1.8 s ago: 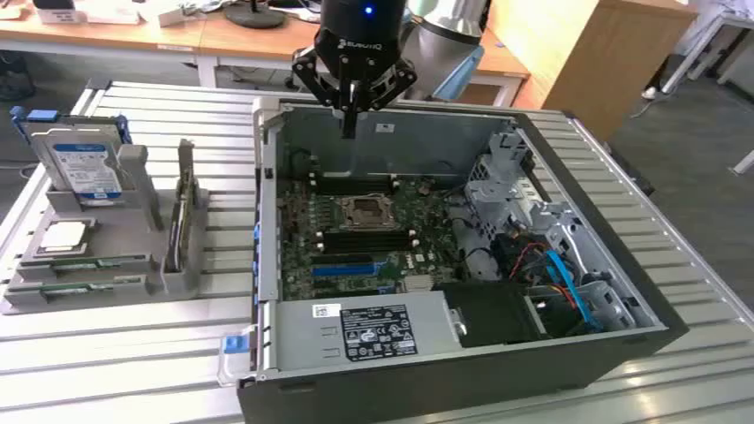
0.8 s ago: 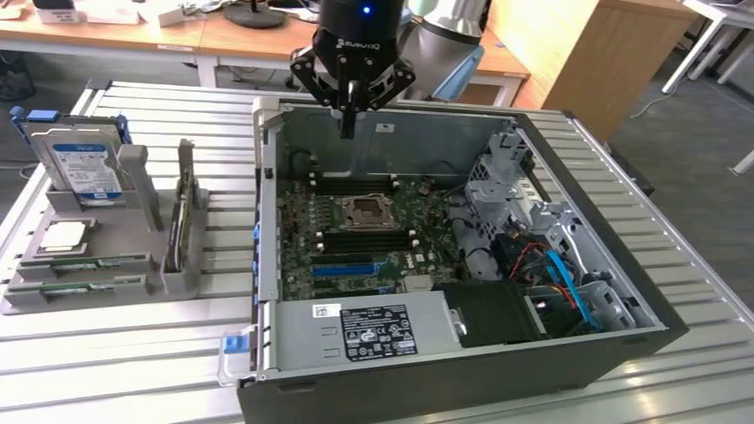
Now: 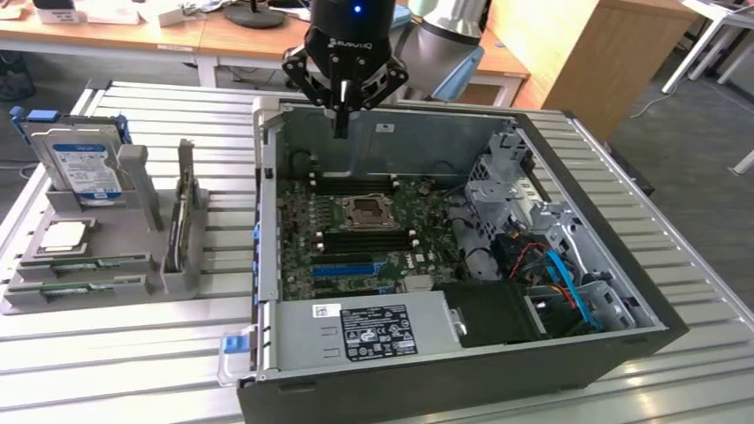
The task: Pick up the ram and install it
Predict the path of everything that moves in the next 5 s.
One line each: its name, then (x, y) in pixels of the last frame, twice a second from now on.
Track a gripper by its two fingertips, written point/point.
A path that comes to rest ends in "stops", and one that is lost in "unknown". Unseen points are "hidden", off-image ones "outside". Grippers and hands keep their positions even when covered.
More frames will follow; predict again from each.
black two-finger gripper: (337, 138)/(344, 138) (333, 138)/(340, 138) (329, 138)/(336, 138) (326, 138)/(332, 138) (322, 138)/(328, 138) (318, 138)/(324, 138) (313, 138)/(319, 138) (308, 138)/(315, 138) (305, 138)/(311, 138) (300, 138)/(306, 138) (292, 137)/(298, 137)

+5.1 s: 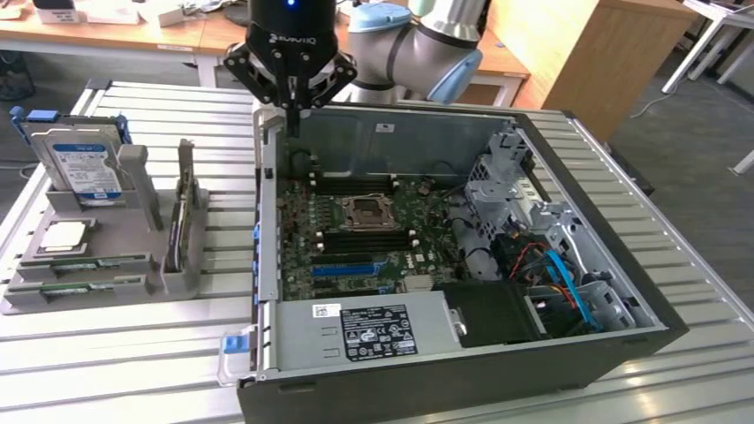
black two-finger gripper: (290, 137)/(297, 137) (280, 137)/(287, 137) (270, 137)/(277, 137) (258, 137)/(265, 137) (245, 136)/(252, 136) (232, 135)/(240, 135) (222, 135)/(230, 135) (212, 135)/(220, 135) (202, 135)/(210, 135) (191, 134)/(200, 134) (182, 134)/(190, 134)

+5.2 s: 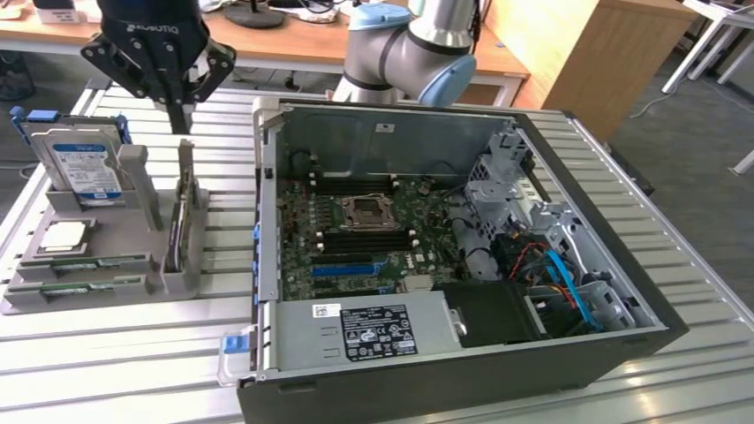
black two-finger gripper: (178, 134)/(186, 134) (167, 134)/(174, 134) (154, 133)/(162, 133) (140, 133)/(148, 133) (126, 133)/(135, 133) (112, 132)/(121, 132) (98, 132)/(106, 131) (83, 132)/(91, 131) (67, 131)/(76, 130) (53, 131)/(62, 130) (41, 132)/(51, 130)

